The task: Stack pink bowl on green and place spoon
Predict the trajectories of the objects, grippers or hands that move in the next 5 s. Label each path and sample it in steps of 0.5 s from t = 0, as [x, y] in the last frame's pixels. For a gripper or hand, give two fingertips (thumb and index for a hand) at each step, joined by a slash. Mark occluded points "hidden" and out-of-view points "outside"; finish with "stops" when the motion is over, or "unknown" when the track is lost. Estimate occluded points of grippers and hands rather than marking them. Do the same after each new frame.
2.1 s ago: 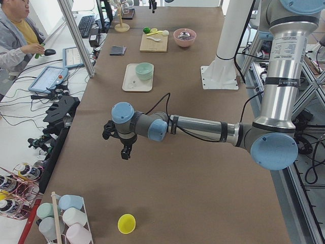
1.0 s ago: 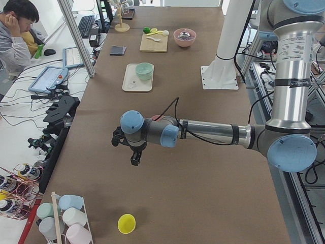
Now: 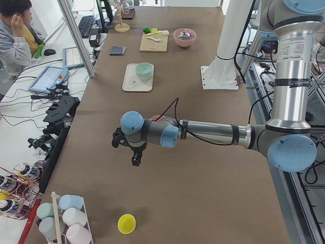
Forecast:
small pink bowl: [158, 123] [158, 123] [158, 123] hidden hidden hidden [152, 104] [149, 78] [146, 59] [145, 60] [144, 61]
person's hand: [14, 18]/[16, 14] [15, 19]/[15, 16] [15, 20]/[14, 17] [18, 23]/[17, 19] [21, 25]/[21, 22] [24, 27]/[24, 23] [26, 26]/[25, 23] [25, 23]/[24, 19] [24, 21]/[23, 17] [25, 22]/[23, 17] [26, 22]/[25, 18]
robot's left gripper: [139, 162]/[144, 145] [139, 161]/[143, 145] [140, 153]/[144, 138] [151, 142]/[153, 129] [158, 136]/[159, 128] [158, 129]/[158, 128] [150, 102]/[150, 102] [149, 73]/[149, 72] [148, 65]/[148, 65] stops
robot's right gripper: [156, 2]/outside [156, 2]/outside [156, 4]/[156, 1] [155, 13]/[155, 10] [153, 17]/[153, 14] [153, 18]/[153, 15] [150, 25]/[150, 20] [150, 32]/[151, 27] [151, 36]/[153, 31] [152, 39]/[154, 34] [151, 39]/[153, 35]

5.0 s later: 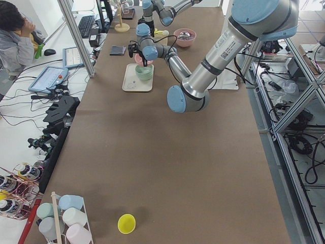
small pink bowl: [144, 60] [144, 64] [144, 67] stops
white spoon: hidden hidden hidden [136, 44] [137, 51] [139, 62] [139, 64] stops
person's hand: [26, 22]/[25, 18] [27, 22]/[29, 19] [28, 22]/[32, 21] [30, 23]/[35, 23] [31, 23]/[36, 23] [32, 24]/[36, 24] [35, 28]/[39, 30] [36, 34]/[40, 37] [37, 41]/[41, 44] [37, 47]/[41, 50] [38, 50]/[42, 53]
robot's left gripper: [146, 66]/[146, 66] [146, 67]/[146, 66] [145, 69]/[145, 68] [147, 78]/[147, 69] [150, 90]/[152, 78] [150, 94]/[152, 82] [149, 95]/[151, 83] [146, 102]/[148, 90] [144, 135]/[150, 123] [144, 161]/[150, 147] [143, 164]/[148, 148]
robot's right gripper: [151, 39]/[153, 35] [152, 39]/[153, 37] [148, 38]/[148, 38] [136, 41]/[137, 41] [133, 51]/[134, 51] [135, 58]/[136, 58] [137, 50]/[142, 48] [139, 34]/[142, 31] [147, 21]/[147, 17] [148, 13]/[147, 9] [147, 12]/[145, 7]

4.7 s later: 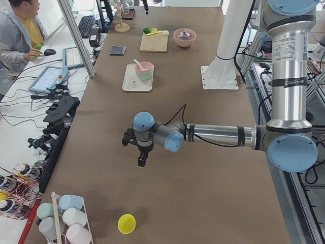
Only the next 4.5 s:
person's hand: [38, 50]/[42, 53] [38, 50]/[42, 53] [37, 50]/[41, 53] [34, 51]/[38, 54] [32, 51]/[36, 54] stops
robot's left gripper: [144, 164]/[149, 150] [142, 163]/[147, 148] [138, 159]/[142, 144] [137, 157]/[142, 142] [134, 156]/[138, 141] [135, 165]/[139, 148] [138, 172]/[140, 154] [139, 173]/[139, 155] [135, 169]/[136, 151] [135, 167]/[135, 149]
robot's right gripper: [147, 11]/[145, 7] [147, 12]/[145, 8] [150, 10]/[149, 5] [154, 8]/[153, 4] stops

